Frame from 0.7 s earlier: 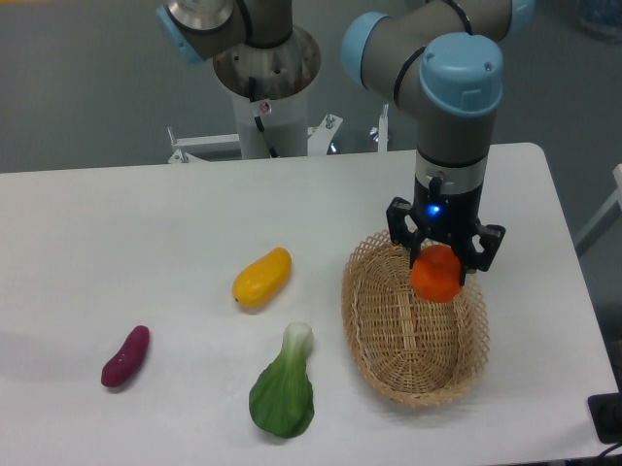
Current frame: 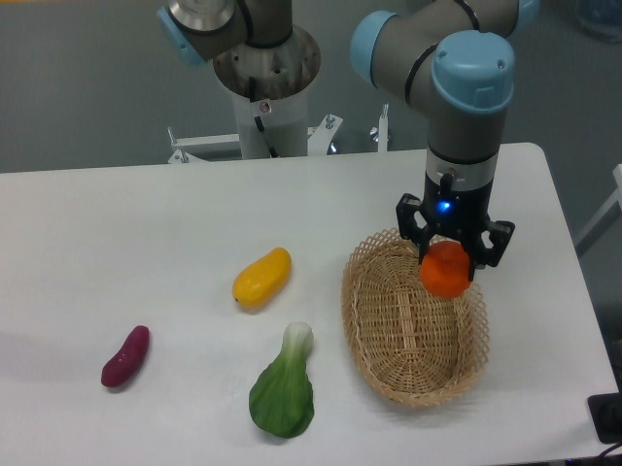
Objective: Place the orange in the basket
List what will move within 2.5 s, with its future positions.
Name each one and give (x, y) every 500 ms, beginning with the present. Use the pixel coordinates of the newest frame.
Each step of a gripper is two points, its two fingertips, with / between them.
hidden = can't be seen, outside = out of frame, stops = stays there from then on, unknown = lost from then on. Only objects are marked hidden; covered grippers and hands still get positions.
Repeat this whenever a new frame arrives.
orange: (446, 269) (459, 274) (449, 308) (412, 315) (404, 318) (404, 318)
gripper: (466, 277)/(425, 263) (479, 280)/(439, 265) (472, 312)/(436, 298) (431, 319)/(394, 308) (427, 319)/(384, 307) (441, 320)/(388, 305)

